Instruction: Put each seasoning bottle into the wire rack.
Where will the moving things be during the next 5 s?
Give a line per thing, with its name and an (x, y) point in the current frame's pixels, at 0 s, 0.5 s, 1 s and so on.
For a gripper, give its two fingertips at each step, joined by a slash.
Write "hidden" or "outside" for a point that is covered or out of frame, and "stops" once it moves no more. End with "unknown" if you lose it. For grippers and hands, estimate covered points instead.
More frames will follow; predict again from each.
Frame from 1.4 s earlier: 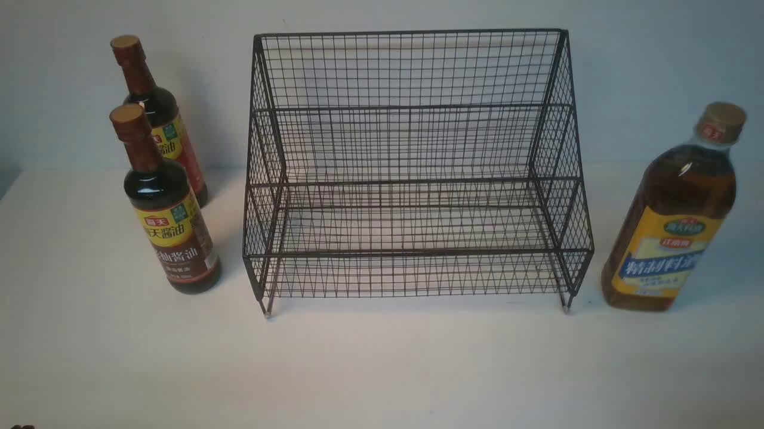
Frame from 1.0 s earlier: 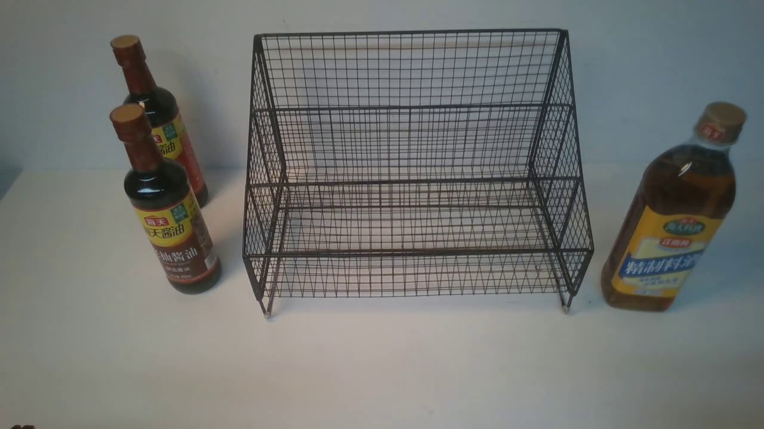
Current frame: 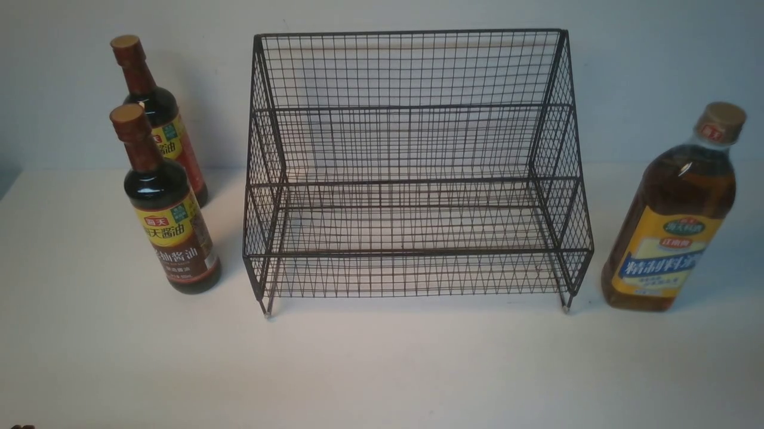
amber cooking wine bottle: (672, 217) (672, 217) (672, 217) (673, 217) (680, 227) (675, 138) (621, 70) (541, 62) (526, 83) (515, 128) (509, 142)
robot's right gripper: outside outside outside (707, 95)/(762, 97) (688, 143)/(722, 143) (762, 25)/outside outside outside outside (530, 50)/(561, 52) (514, 68)/(544, 64)

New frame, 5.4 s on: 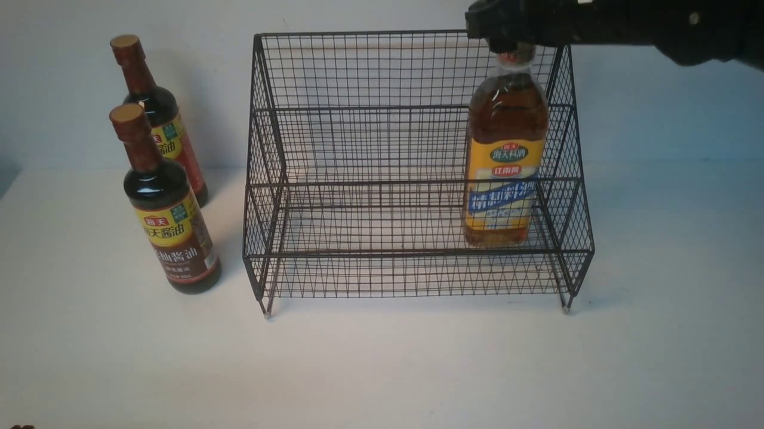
robot's right gripper: (491, 31)/(534, 24) outside outside outside outside outside outside stops

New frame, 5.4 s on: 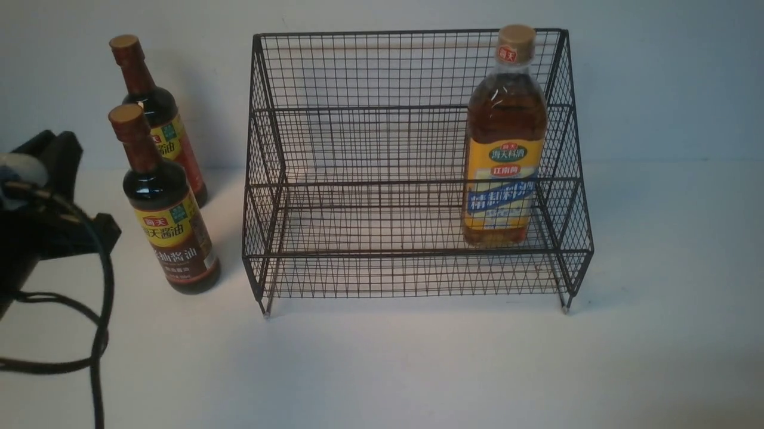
soy sauce bottle with brown label: (168, 209) (168, 209) (164, 209) (151, 210) (157, 125) (232, 122) (270, 151) (295, 182) (296, 198) stops
robot's left gripper: (52, 138)/(62, 139) (79, 126)/(142, 127) (108, 129)/(164, 126) (129, 134)/(154, 134) outside/(136, 1) outside (281, 53)/(308, 59) (293, 100)/(318, 104) (290, 126)/(315, 129) (284, 119)/(322, 124) (266, 78)/(313, 83)

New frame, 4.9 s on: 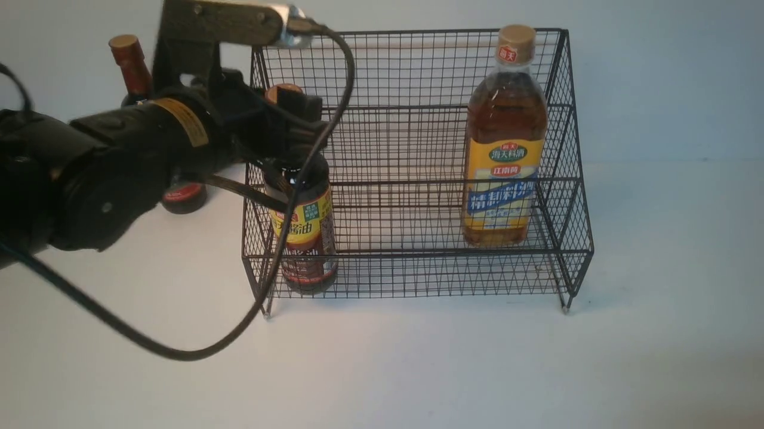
soy sauce bottle with red label: (160, 135) (160, 135) (160, 135) (160, 135) (160, 135) (159, 135) (158, 135) (156, 135) (146, 125) (132, 104) (137, 51)
robot's left gripper: (276, 103)/(321, 108) outside outside/(0, 92) outside (37, 7)/(85, 6) (82, 32)/(130, 28) (105, 50)/(149, 47) (120, 62)/(145, 60) (112, 55)/(138, 53) (97, 16)/(126, 15) outside

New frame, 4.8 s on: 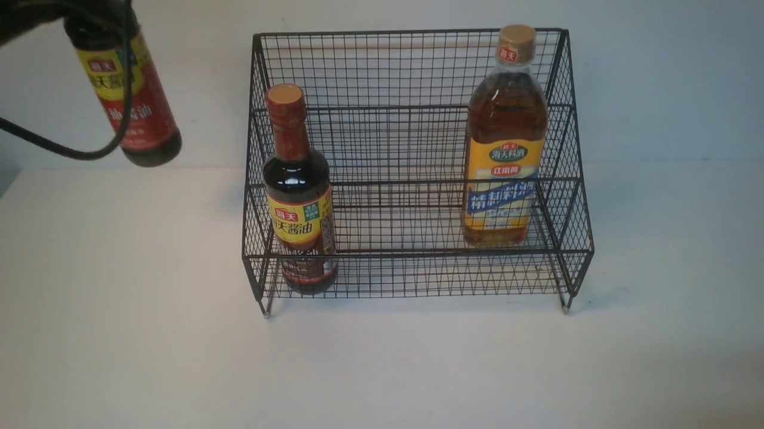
soy sauce bottle with brown label: (300, 198) (300, 198) (300, 198) (300, 198) (300, 198) (312, 197) (322, 197) (323, 197) (319, 196) stops
soy sauce bottle with red label: (117, 64) (166, 32) (227, 35) (257, 48) (284, 87) (300, 117) (310, 136) (305, 136) (285, 133) (275, 131) (273, 132)
robot's left gripper: outside outside outside outside outside (292, 24)/(320, 25) (303, 46)/(329, 50) (302, 41)/(329, 48) (274, 37)/(301, 42) (245, 36)/(273, 38) (242, 38)/(270, 39)

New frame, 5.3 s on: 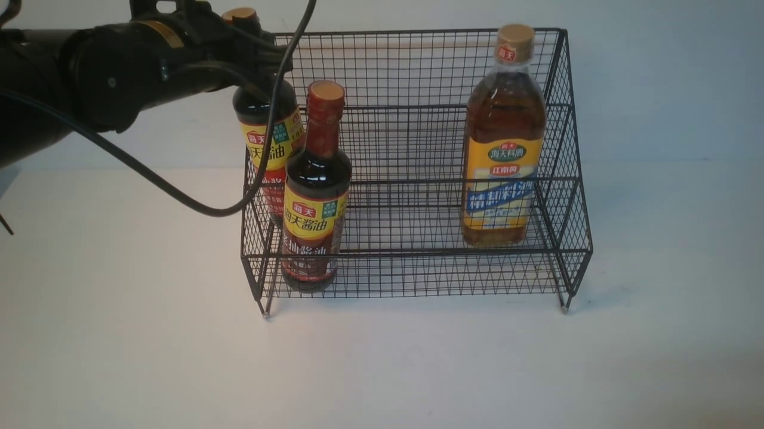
soy sauce bottle with red label: (272, 132) (277, 140) (281, 150) (282, 155) (282, 155) (282, 155) (282, 155) (282, 155) (288, 154) (327, 155) (372, 156)
robot's left gripper: (240, 40)/(268, 41) (241, 42)/(269, 43) (222, 14)/(257, 15) (219, 6)/(255, 7) outside (44, 40)/(46, 39) (156, 73)/(158, 73) (183, 75)/(184, 75) (205, 74)/(206, 74) (224, 62)/(226, 61) (225, 56)/(226, 56)

